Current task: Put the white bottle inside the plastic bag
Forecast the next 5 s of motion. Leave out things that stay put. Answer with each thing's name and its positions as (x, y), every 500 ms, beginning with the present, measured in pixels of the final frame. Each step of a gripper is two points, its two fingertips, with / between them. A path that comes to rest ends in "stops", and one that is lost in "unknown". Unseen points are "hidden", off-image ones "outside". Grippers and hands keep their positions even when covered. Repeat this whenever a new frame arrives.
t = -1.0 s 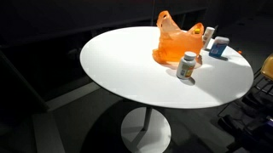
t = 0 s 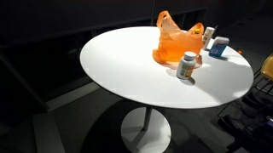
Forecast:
blue liquid bottle with white top: (219, 47) (219, 47) (219, 47) (219, 47) (219, 47) (219, 47) (219, 47) (219, 47) (219, 47) (221, 39) (218, 23)
black robot gripper: outside outside outside outside (254, 13)/(257, 12) (236, 27)/(240, 24) (223, 38)/(227, 35) (218, 42)/(223, 39) (216, 43)/(221, 40) (217, 36)/(221, 33) (214, 17)/(218, 16)

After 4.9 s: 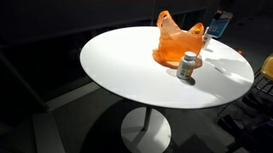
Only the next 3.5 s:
blue liquid bottle with white top: (220, 25) (206, 13) (193, 15) (186, 30) hidden hidden hidden hidden
black robot gripper: (216, 19)/(220, 17) (203, 6)/(208, 6) (190, 9)/(195, 8) (184, 23)/(189, 22) (184, 31)/(189, 30) (184, 32)/(192, 31) (184, 31)/(194, 31) (196, 22)/(203, 21)

